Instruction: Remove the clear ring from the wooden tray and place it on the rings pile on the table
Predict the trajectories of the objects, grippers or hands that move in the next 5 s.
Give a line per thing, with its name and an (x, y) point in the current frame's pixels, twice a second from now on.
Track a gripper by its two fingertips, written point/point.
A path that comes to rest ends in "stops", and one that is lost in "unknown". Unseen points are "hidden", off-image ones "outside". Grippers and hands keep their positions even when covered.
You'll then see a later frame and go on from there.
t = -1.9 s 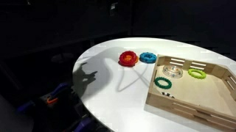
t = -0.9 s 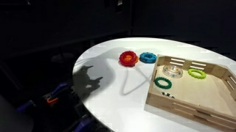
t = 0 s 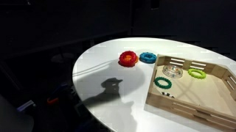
gripper: (155, 9)/(140, 10) (175, 21)/(158, 18) (180, 23)/(163, 20) (181, 26)/(164, 22) (188, 41)/(171, 35) (190, 55)/(175, 48) (192, 64)/(178, 56) (191, 73)/(177, 64) (190, 75)/(176, 66) (188, 77)/(175, 68) (186, 79)/(174, 71)

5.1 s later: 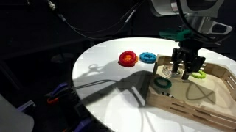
clear ring with beads: (173, 72) (175, 69) (178, 67) (171, 55) (156, 48) (149, 52) (142, 56) (140, 60) (140, 63) (141, 65) (141, 65)
gripper: (184, 79)/(175, 72) (180, 79)/(177, 76) (184, 73)/(180, 71) (178, 61)/(174, 59) (163, 53)/(159, 52) (150, 57)/(147, 55) (146, 61)/(143, 60) (148, 66)/(139, 60) (155, 64)/(143, 59) (166, 54)/(149, 50) (167, 42)/(145, 39)

